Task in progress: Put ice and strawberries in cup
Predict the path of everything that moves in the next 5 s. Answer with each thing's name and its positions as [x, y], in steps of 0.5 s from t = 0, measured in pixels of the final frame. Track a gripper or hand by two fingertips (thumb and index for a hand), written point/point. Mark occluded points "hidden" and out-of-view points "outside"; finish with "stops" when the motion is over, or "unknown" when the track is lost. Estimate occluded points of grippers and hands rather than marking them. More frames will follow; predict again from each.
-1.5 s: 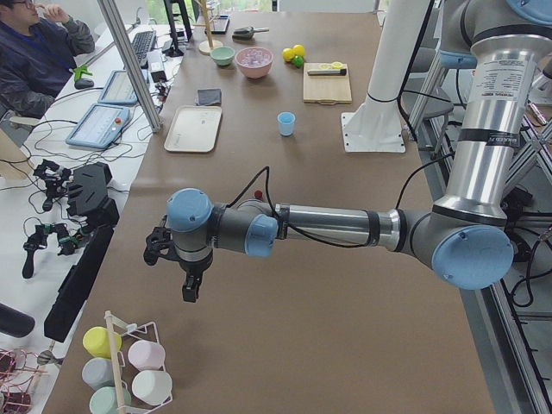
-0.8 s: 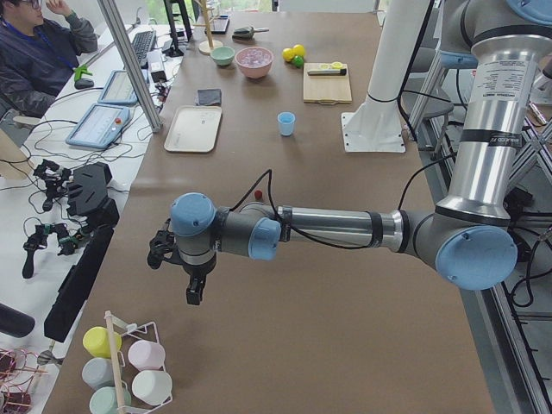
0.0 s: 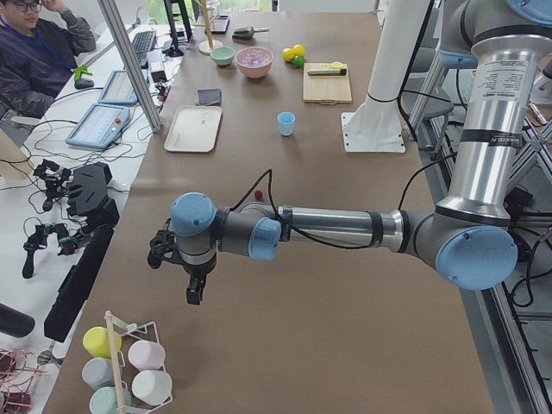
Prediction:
robot's left gripper: [198, 299]/[207, 267] [196, 297]/[205, 266] [195, 295]/[204, 264] [194, 291]/[203, 261] [195, 291]/[204, 261] [195, 292]/[204, 261] [195, 291]/[204, 261] [196, 290]/[206, 260] [196, 291]/[205, 261] [194, 289]/[204, 259] [191, 288]/[201, 258]
robot's right gripper: [277, 10]/[281, 4] [276, 9]/[280, 3] [277, 9]/[281, 4] [277, 10]/[281, 4] [277, 10]/[281, 4] [277, 10]/[281, 4] [274, 9]/[277, 3] [259, 18]/[261, 12] [255, 39]/[256, 33] [262, 58]/[262, 52] [264, 66]/[263, 60]

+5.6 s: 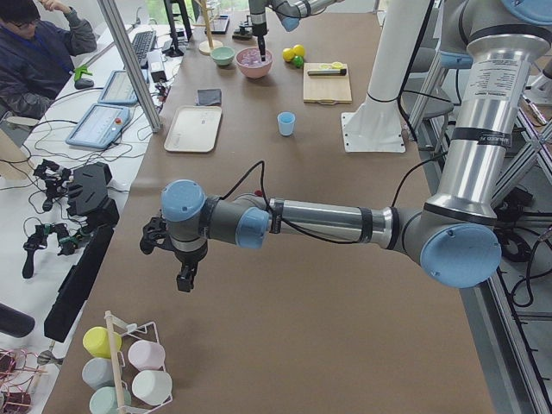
clear ice cube: [264, 62] [264, 62] [264, 62] [264, 62] [258, 54] [253, 59] [258, 76] [273, 94] [288, 111] hidden hidden
hand on the right: [45, 9]/[38, 2] [45, 9]/[38, 2] [45, 9]/[38, 2] [42, 15]/[36, 6] [38, 16]/[33, 7] stops
hand on the left: outside outside outside [59, 87]/[62, 90] [29, 52]/[33, 52] [9, 31]/[12, 28] [2, 26]/[4, 19] [2, 23]/[4, 17] stops
robot's right gripper: [263, 64]/[262, 59] [265, 66]/[264, 61] [265, 66]/[264, 61] [265, 66]/[265, 64] [262, 59]/[261, 58] [250, 55]/[250, 54] [260, 88]/[260, 87] [283, 114]/[283, 112] [288, 115]/[288, 114] [284, 109]/[284, 104] [261, 79]/[263, 75]

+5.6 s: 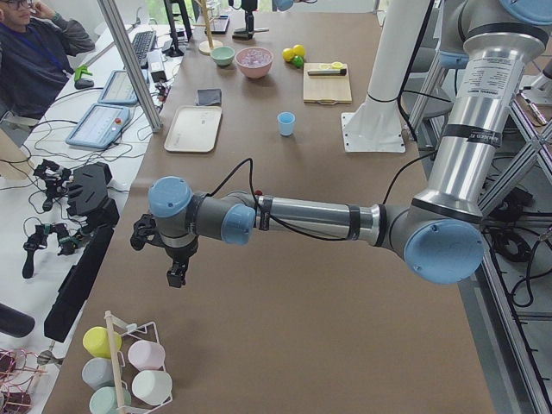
robot's left gripper: [182, 283]/[193, 254] [181, 277]/[193, 249] [179, 275]/[191, 247] [175, 273]/[187, 245] stops
robot's right gripper: [250, 43]/[248, 36] [255, 41]/[252, 34] [256, 58]/[254, 53] [255, 65]/[253, 59] [256, 67]/[254, 62] [257, 67]/[253, 60] [257, 68]/[255, 62] [258, 70]/[256, 63] [259, 71]/[256, 64] [258, 70]/[257, 66] [255, 64]/[254, 61]

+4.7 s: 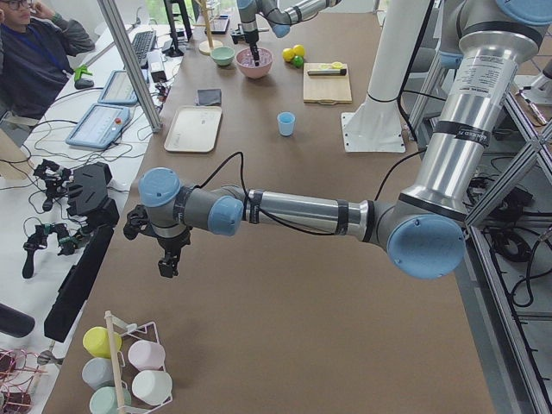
clear ice cube: [257, 64] [253, 56] [258, 61] [277, 95] hidden hidden hidden hidden hidden hidden hidden
robot's left gripper: [174, 274]/[186, 246] [174, 273]/[186, 245] [174, 274]/[186, 246] [174, 277]/[186, 249] [172, 278]/[184, 250] [171, 277]/[183, 249] [171, 275]/[184, 247] [164, 244]/[177, 219] [169, 203]/[180, 183] [214, 186]/[220, 167] [246, 189]/[250, 172]
robot's right gripper: [257, 69]/[256, 65] [255, 59]/[253, 56] [252, 58]/[251, 55] [273, 98]/[273, 95] [288, 119]/[288, 115] [284, 117]/[284, 113] [284, 116]/[286, 108] [280, 99]/[282, 92] [260, 70]/[263, 65] [248, 49]/[250, 43] [245, 45]/[247, 39]

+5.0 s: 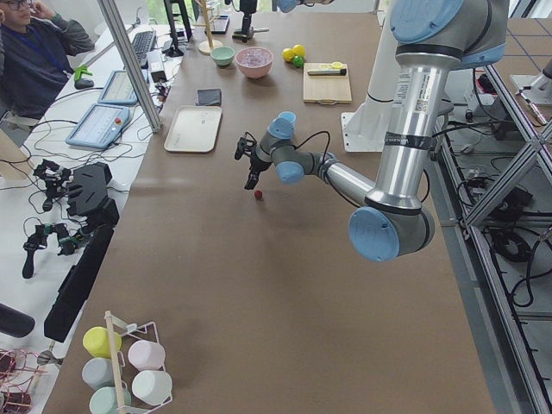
red strawberry: [258, 195] [258, 195] [258, 195] [257, 192] [252, 180] [253, 150] [266, 121] [287, 111] hidden hidden hidden
hand on the right: [34, 16]/[29, 7] [24, 14]/[19, 6] [14, 12]/[9, 5] [6, 10]/[1, 4] stops
robot's left gripper: [246, 189]/[250, 172] [252, 197]/[257, 181] [257, 197]/[260, 185] [256, 196]/[258, 190] [251, 185]/[253, 181] [244, 152]/[246, 147] [271, 117]/[271, 112] [289, 111]/[289, 106] [290, 113]/[290, 108] [283, 117]/[282, 101] [254, 126]/[260, 110]

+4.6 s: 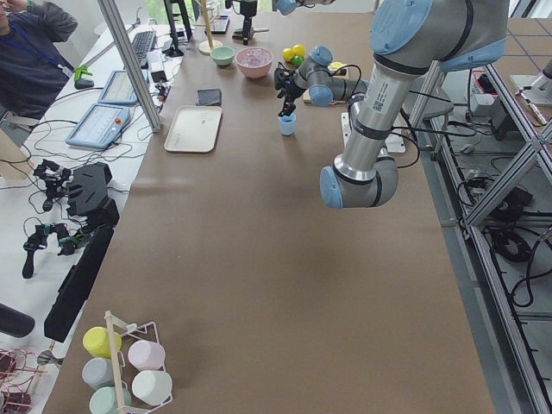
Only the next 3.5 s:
robot's left gripper: [280, 117]/[279, 101] [248, 129]/[254, 113] [197, 180]/[208, 163] [165, 257]/[182, 231] [190, 309]/[203, 277] [194, 315]/[207, 282] [194, 314]/[206, 281] [193, 310]/[205, 278]
robot's right gripper: [246, 48]/[248, 41] [244, 43]/[245, 36] [243, 22]/[243, 14] [255, 4]/outside [259, 6]/outside stops

